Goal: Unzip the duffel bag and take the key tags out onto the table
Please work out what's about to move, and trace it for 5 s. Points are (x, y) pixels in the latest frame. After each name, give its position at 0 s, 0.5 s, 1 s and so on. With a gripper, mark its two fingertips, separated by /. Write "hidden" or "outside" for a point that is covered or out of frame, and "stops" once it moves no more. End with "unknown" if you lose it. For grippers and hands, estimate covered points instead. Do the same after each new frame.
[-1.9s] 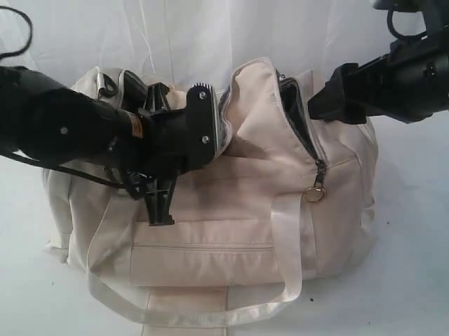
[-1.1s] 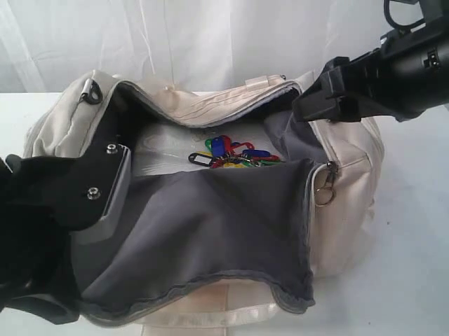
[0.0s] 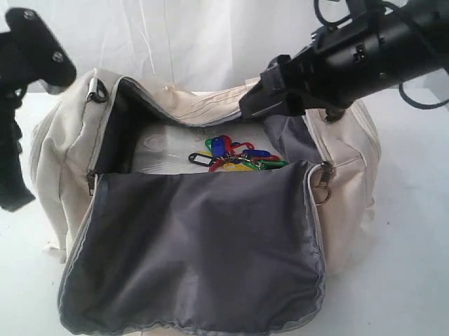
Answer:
ring of colorful key tags: (237, 155) (237, 155) (237, 155) (239, 157) (239, 159) (227, 143) (216, 133) (213, 107) (218, 83) (267, 46) (343, 27)
robot's left gripper: (10, 149)/(13, 152) outside outside/(2, 170) (1, 169)/(4, 170) (1, 169)/(4, 170) (2, 169)/(5, 170) (5, 169)/(8, 171) stops
robot's right gripper: (240, 111)/(271, 107) (220, 104)/(233, 98) (207, 151)/(239, 134) (207, 177)/(243, 151) (222, 165)/(232, 158) (219, 110)/(221, 109) (214, 95)/(216, 94) (212, 70)/(214, 69) (215, 40)/(218, 39) outside outside

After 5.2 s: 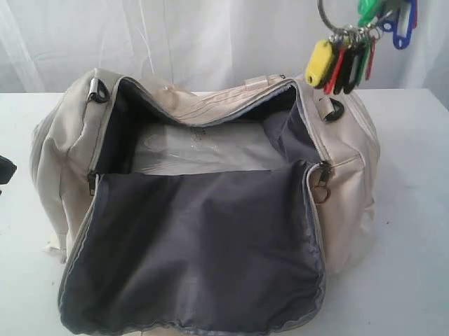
ring of colorful key tags: (363, 29) (410, 126) (399, 200) (388, 274) (381, 292) (378, 296) (380, 296) stops
robot's right gripper: outside outside (437, 210)/(441, 208) (413, 249)/(417, 247) (392, 274)/(396, 272) (407, 258)/(410, 256) (381, 254)/(428, 238) (389, 212)/(432, 199) (436, 131)/(436, 131) stops

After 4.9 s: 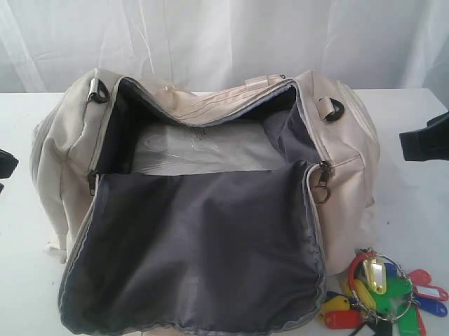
robot's left gripper: (8, 164)/(11, 165) outside outside outside outside outside outside stops
robot's right gripper: (436, 131)/(436, 131) (436, 131)/(436, 131) (435, 130)/(435, 130) (436, 129)/(436, 129) (435, 128)/(435, 128) (435, 128)/(435, 128) (435, 128)/(435, 128) (435, 128)/(435, 128) (435, 127)/(435, 127) outside outside

